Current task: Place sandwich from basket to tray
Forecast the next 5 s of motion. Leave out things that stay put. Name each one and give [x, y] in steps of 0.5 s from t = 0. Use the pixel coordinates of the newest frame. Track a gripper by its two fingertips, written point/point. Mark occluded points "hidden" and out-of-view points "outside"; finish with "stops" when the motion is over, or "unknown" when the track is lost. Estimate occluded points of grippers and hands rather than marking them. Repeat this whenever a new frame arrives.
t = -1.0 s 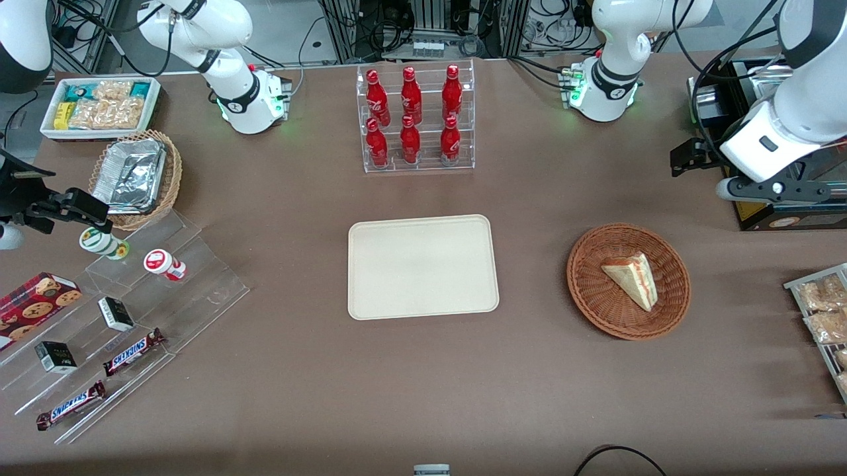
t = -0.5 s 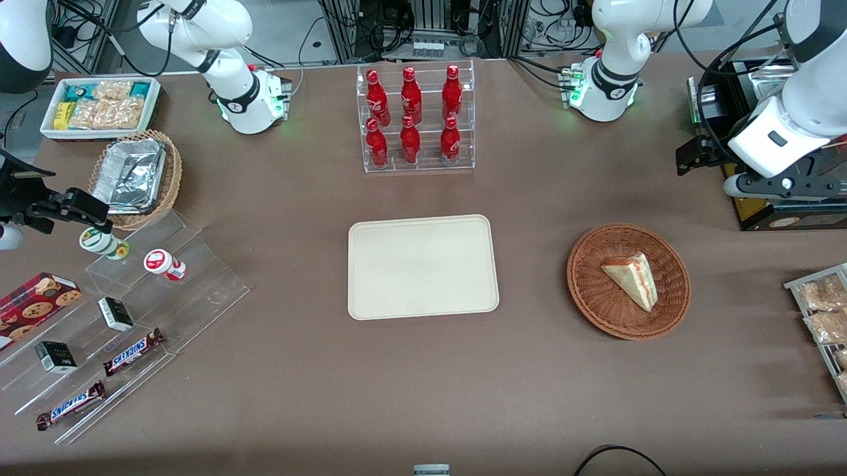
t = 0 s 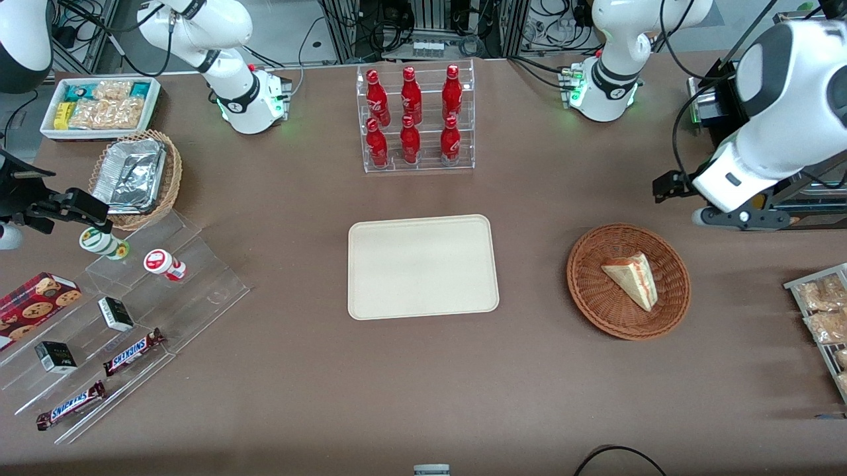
triangular sandwich: [634, 279] [634, 279] [634, 279] [634, 279] [634, 279] [634, 279] [634, 279] [635, 273] [608, 267] [542, 263] [476, 260]
gripper: [659, 199]/[706, 201] [636, 227]/[678, 229] [629, 247]/[667, 240] [630, 266]/[658, 246] [625, 269]/[652, 248] [623, 278]/[648, 257] [624, 278]/[646, 259] [630, 265]/[639, 258] [605, 255]/[611, 252] [536, 236]/[543, 235] [471, 237]/[477, 237]

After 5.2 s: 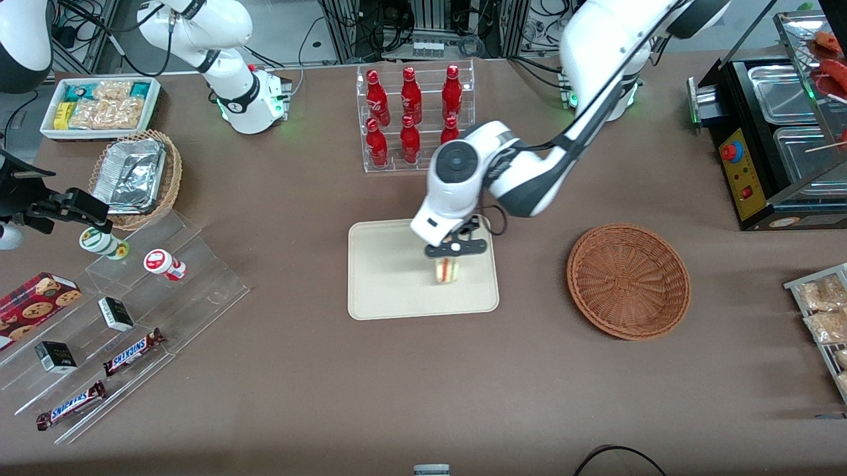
triangular sandwich: [446, 258] [426, 257] stops
gripper: [444, 238]/[450, 237] [422, 242]/[428, 241] [423, 245]/[428, 244] [423, 248]/[428, 246] [414, 251]/[437, 246] [405, 247]/[441, 239] [419, 240]/[458, 231] [485, 245]/[529, 238] [552, 232]/[598, 230] [600, 220]/[649, 222] [670, 176]/[723, 181]

